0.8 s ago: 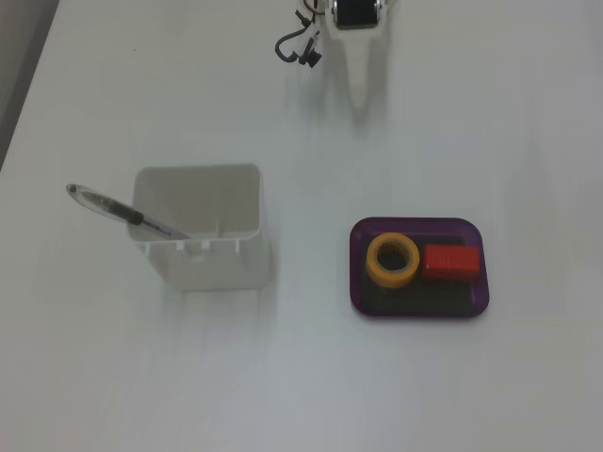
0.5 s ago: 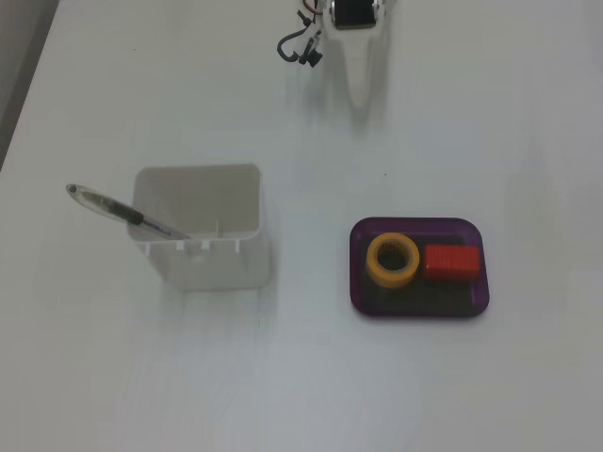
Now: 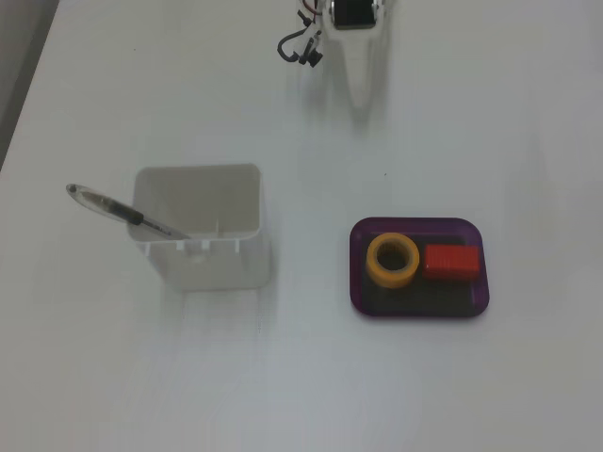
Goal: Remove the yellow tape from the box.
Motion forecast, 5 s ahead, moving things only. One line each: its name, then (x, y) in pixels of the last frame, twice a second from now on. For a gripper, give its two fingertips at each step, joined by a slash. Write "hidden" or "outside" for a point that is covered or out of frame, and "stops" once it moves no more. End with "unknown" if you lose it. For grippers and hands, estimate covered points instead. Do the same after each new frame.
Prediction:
yellow tape roll: (393, 260) (393, 260) (393, 260) (393, 260) (393, 260) (393, 260) (393, 259) (393, 254) (395, 215) (394, 165) (384, 166)
white robot gripper: (359, 108)/(359, 105) (362, 79)/(362, 77) (379, 172)/(379, 160) (393, 247)/(393, 226) (393, 251)/(394, 227) (394, 255)/(394, 228) (392, 261)/(395, 230) (392, 257)/(395, 231) (396, 210)/(396, 197) (394, 161)/(395, 148) (384, 162)/(385, 149)

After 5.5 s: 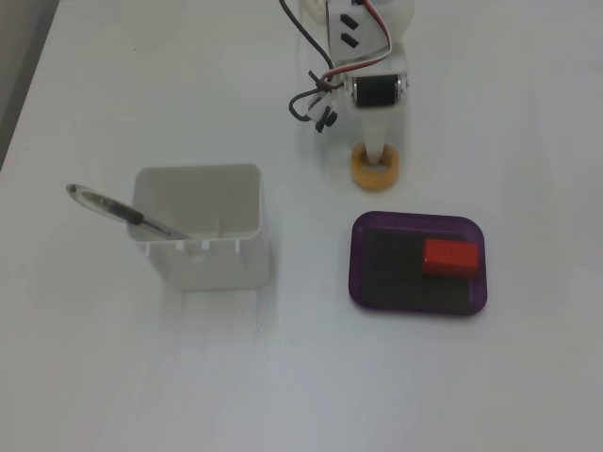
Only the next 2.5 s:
white robot gripper: (374, 164)/(375, 151) (368, 119)/(368, 111) (363, 90)/(363, 85) (362, 114)/(362, 109) stops

